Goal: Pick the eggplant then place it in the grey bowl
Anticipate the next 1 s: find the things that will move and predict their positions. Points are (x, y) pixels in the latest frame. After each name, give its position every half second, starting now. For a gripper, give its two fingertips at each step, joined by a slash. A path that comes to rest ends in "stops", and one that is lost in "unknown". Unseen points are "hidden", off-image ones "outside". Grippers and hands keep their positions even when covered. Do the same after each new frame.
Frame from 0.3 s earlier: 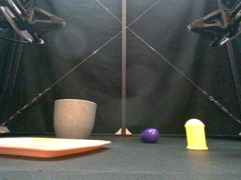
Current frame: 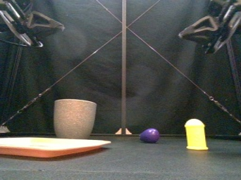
right gripper: (179, 35)/(180, 37) (158, 84)/(159, 86) (144, 103)/(155, 115)

